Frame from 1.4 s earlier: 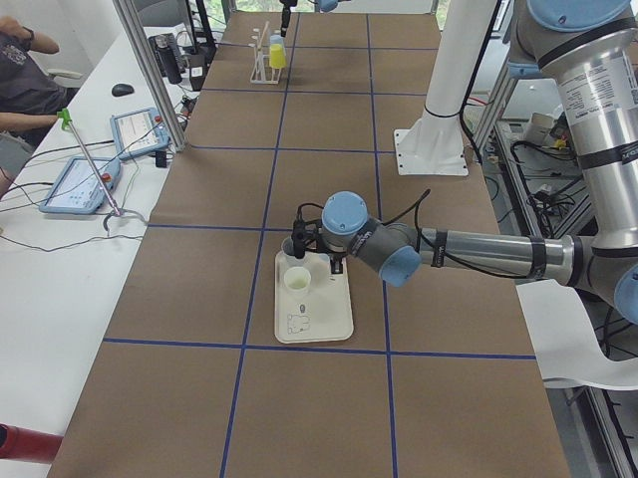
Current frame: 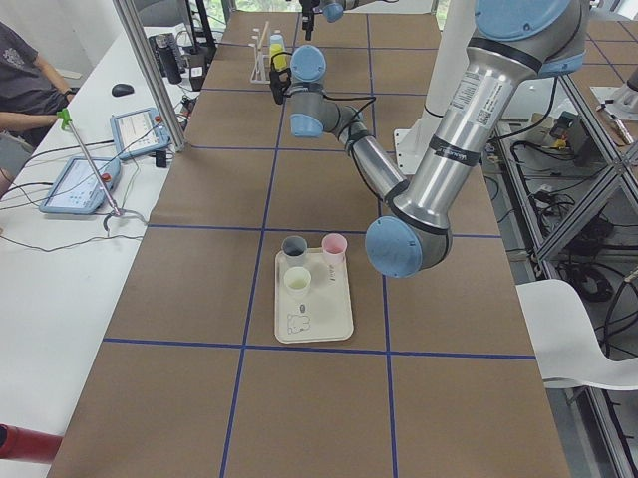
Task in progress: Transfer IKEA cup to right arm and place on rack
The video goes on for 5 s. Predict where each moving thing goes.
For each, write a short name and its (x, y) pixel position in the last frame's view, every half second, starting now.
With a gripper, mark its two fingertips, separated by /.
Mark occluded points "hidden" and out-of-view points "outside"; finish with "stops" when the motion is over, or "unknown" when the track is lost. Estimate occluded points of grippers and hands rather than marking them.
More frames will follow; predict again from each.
blue cup: hidden hidden hidden (315, 53) (319, 49) (323, 45) (326, 46) (326, 46) (321, 47) (309, 48) (297, 50)
robot's left gripper: (309, 92)/(309, 91) (319, 74)/(318, 74) (319, 69)/(319, 69) (322, 62)/(322, 62) (328, 55)/(327, 54) (331, 54)/(331, 54) (333, 55)/(333, 55) (333, 55)/(333, 55) (331, 59)/(325, 52) (312, 84)/(299, 65) (284, 124)/(273, 100)
robot's right gripper: (306, 31)/(308, 42) (310, 31)/(313, 43) (314, 34)/(318, 51) (318, 32)/(323, 53) (321, 34)/(326, 55) (319, 33)/(325, 55) (318, 32)/(325, 55) (319, 34)/(326, 55) (320, 38)/(325, 54) (314, 41)/(320, 57) (290, 41)/(295, 55)

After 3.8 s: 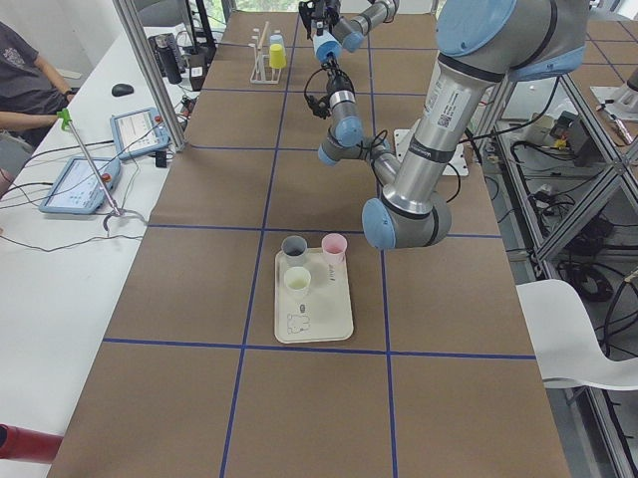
blue cup: (326, 47) (314, 48) (302, 49) (288, 48) (280, 41) (282, 27) (284, 14) (282, 15) (279, 20) (277, 25) (278, 30)
robot's left gripper: (332, 57)/(330, 55) (324, 72)/(312, 55) (295, 105)/(283, 84) (269, 153)/(262, 126) (245, 194)/(245, 165) (235, 233)/(240, 205) (240, 241)/(248, 213) (244, 237)/(251, 209) stops
robot's right gripper: (320, 38)/(325, 54) (319, 39)/(324, 55) (300, 44)/(305, 59) (281, 39)/(286, 51) (273, 26)/(276, 32) (278, 9)/(279, 9) (281, 11)/(282, 7) (277, 20)/(279, 15) (275, 24)/(277, 19) (276, 26)/(277, 21) (276, 30)/(277, 25)

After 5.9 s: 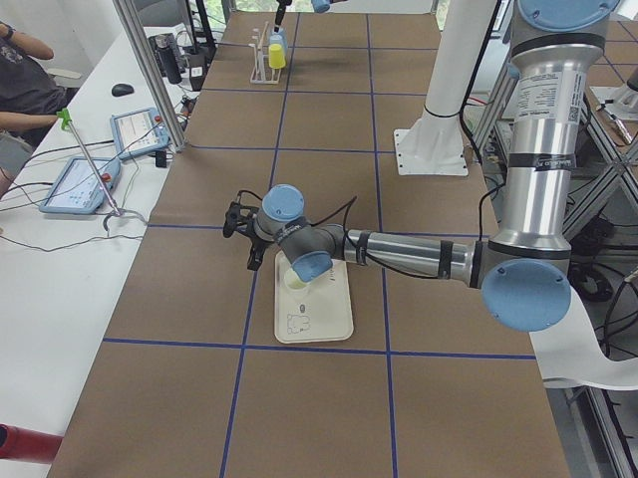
cream cup: (297, 283) hidden hidden hidden hidden hidden hidden hidden hidden hidden (328, 73)
robot's left gripper: (251, 265)/(259, 236) (275, 316)/(281, 287) (286, 314)/(292, 286) (293, 307)/(298, 284) (303, 295)/(303, 291) (294, 283)/(294, 282) (282, 253)/(282, 252) (275, 172)/(275, 171) (299, 128)/(299, 128) (322, 92)/(322, 92) (330, 84)/(330, 83)
robot's right gripper: (276, 34)/(279, 27) (277, 37)/(280, 30) (278, 37)/(281, 31) (279, 37)/(282, 32) (280, 38)/(282, 32) (278, 38)/(280, 33) (281, 46)/(285, 44) (291, 57)/(295, 61) (302, 54)/(306, 65) (310, 47)/(314, 63) (315, 41)/(320, 62)

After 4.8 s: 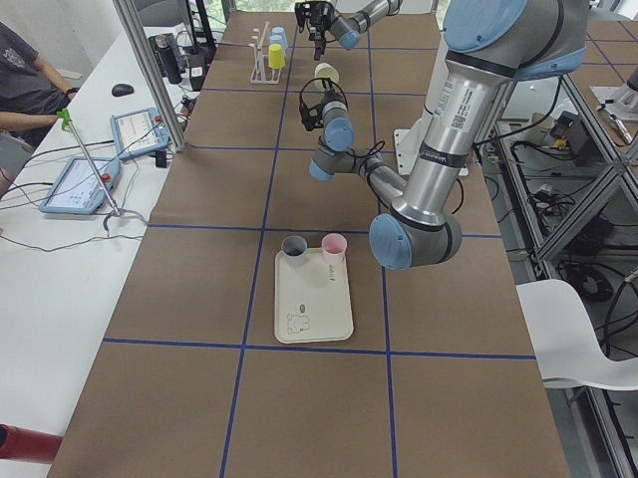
cream cup: (326, 76) (330, 69) (332, 66) (332, 63) (332, 60) (320, 56) (307, 51) (294, 46) (274, 39) (253, 32) (235, 28)
robot's left gripper: (329, 86)/(329, 86) (334, 79)/(334, 79) (338, 72)/(337, 71) (338, 69)/(337, 69) (337, 69)/(337, 68) (339, 73)/(334, 64) (331, 93)/(321, 77) (295, 119)/(286, 97) (263, 152)/(258, 122) (241, 186)/(242, 156) (220, 208)/(226, 179)
robot's right gripper: (313, 42)/(317, 61) (319, 42)/(324, 64) (323, 43)/(328, 65) (325, 44)/(330, 67) (326, 47)/(331, 67) (327, 49)/(330, 66) (318, 42)/(322, 59) (292, 33)/(295, 48) (270, 33)/(272, 40) (252, 29)/(255, 28) (231, 26)/(234, 22)

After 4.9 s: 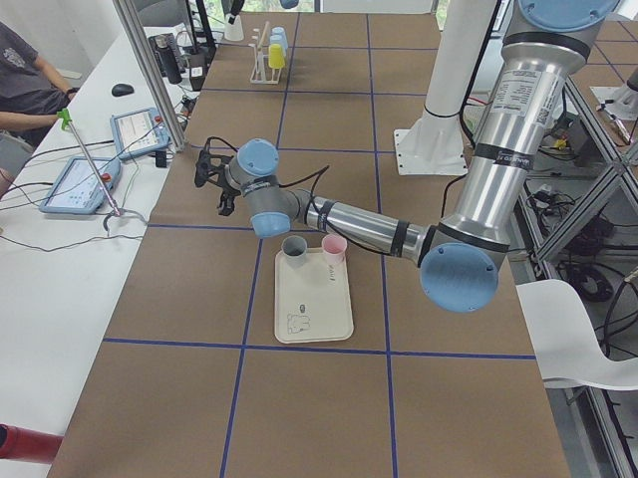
cream cup: (234, 28) (238, 31) (242, 34) (246, 38) (249, 45) (252, 52) stops
grey cup: (294, 250) (294, 250) (294, 250) (294, 250) (294, 250) (294, 250) (294, 250) (294, 250) (294, 246) (293, 243) (289, 213)
robot's left gripper: (223, 206)/(228, 176) (215, 214)/(221, 185) (216, 212)/(223, 184) (219, 215)/(225, 186) (222, 220)/(227, 192) (231, 231)/(235, 203) (248, 252)/(252, 226) (282, 264)/(284, 238) (298, 269)/(299, 248) (297, 257)/(297, 255) (291, 225)/(291, 225)
robot's right gripper: (233, 26)/(236, 22) (234, 29)/(236, 24) (239, 33)/(242, 28) (244, 37)/(247, 32) (248, 42)/(250, 37) stops

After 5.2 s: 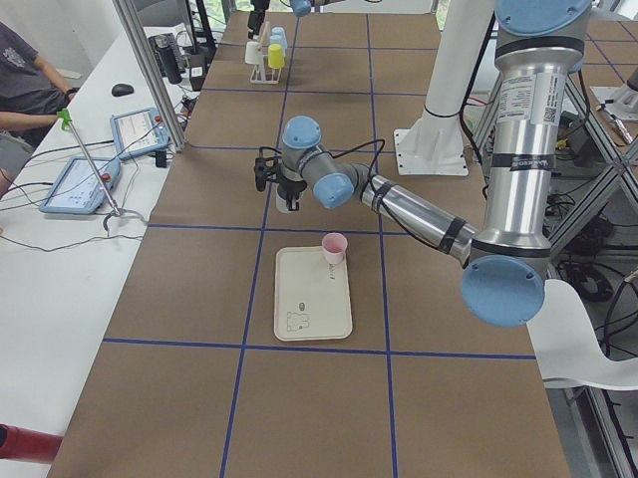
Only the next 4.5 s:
grey cup: (287, 197) hidden hidden hidden (316, 74) (321, 66) (324, 63) stops
robot's left gripper: (290, 207)/(290, 207) (297, 152)/(297, 152) (315, 104)/(315, 103) (316, 86)/(316, 85) (320, 85)/(320, 85) (326, 77)/(326, 76) (330, 72)/(330, 72) stops
robot's right gripper: (251, 40)/(256, 37) (267, 45)/(275, 45) (291, 55)/(298, 59) (303, 49)/(310, 62) (305, 45)/(313, 62) (307, 46)/(316, 64) (309, 47)/(317, 65) (311, 47)/(319, 66) stops

